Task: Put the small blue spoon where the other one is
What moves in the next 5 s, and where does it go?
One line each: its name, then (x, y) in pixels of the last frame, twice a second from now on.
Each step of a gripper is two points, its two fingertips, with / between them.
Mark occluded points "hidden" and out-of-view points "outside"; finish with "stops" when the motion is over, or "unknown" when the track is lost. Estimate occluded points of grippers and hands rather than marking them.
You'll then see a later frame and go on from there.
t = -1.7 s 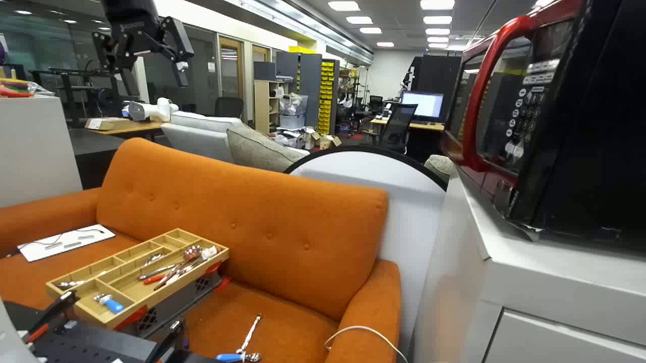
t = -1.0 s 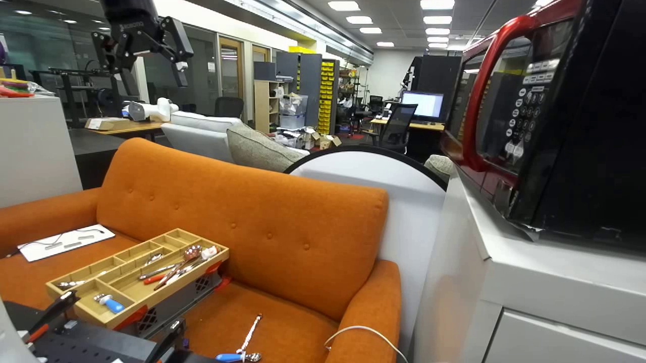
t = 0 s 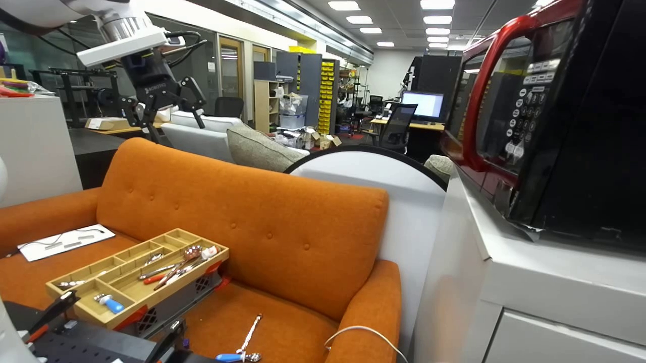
gripper: (203, 128)/(164, 142) (202, 135)/(163, 149) (208, 177)/(172, 189) (214, 191)/(180, 201) (214, 192)/(180, 202) (216, 235)/(182, 241) (218, 260)/(185, 262) (217, 261)/(184, 263) (217, 299)/(187, 293) (218, 315)/(192, 305) (222, 320)/(200, 306)

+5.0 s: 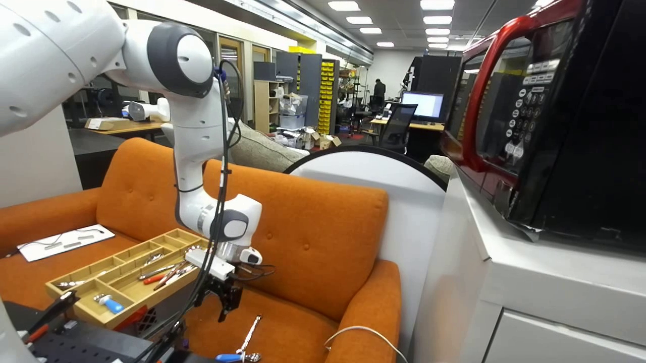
small blue-handled ratchet: (238, 357) (238, 357) (238, 357) (238, 356) (238, 354) (234, 345) (227, 318) (213, 281) (198, 266) (192, 265) (177, 251)
gripper: (222, 320)/(200, 306) (229, 357)/(214, 336) outside/(221, 345) outside/(226, 352) (227, 362)/(226, 355) (228, 355)/(226, 349) (227, 324)/(224, 319) (217, 282)/(211, 280) (197, 267)/(189, 268) (199, 267)/(191, 268) (189, 251)/(181, 253)

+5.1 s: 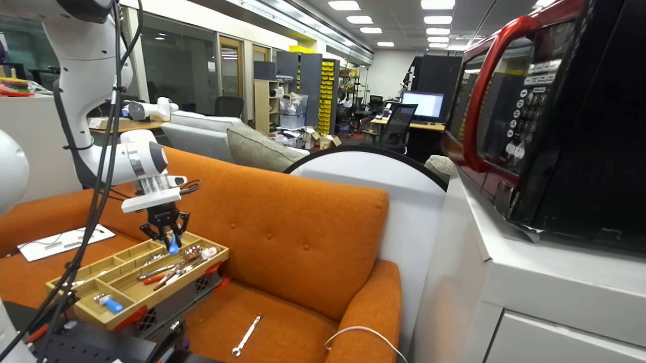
small blue-handled ratchet: (172, 245) (150, 250) (145, 252) (123, 265) (111, 276) (109, 291) (107, 298) (101, 300) (96, 302) stops
gripper: (181, 245)/(172, 248) (156, 250)/(147, 253) (155, 251)/(146, 254) (131, 266)/(121, 270) (118, 278)/(108, 282) (111, 296)/(102, 300) (116, 298)/(107, 302) (118, 296)/(95, 305) (120, 291)/(87, 304) (135, 260)/(104, 271) (146, 246)/(114, 258)

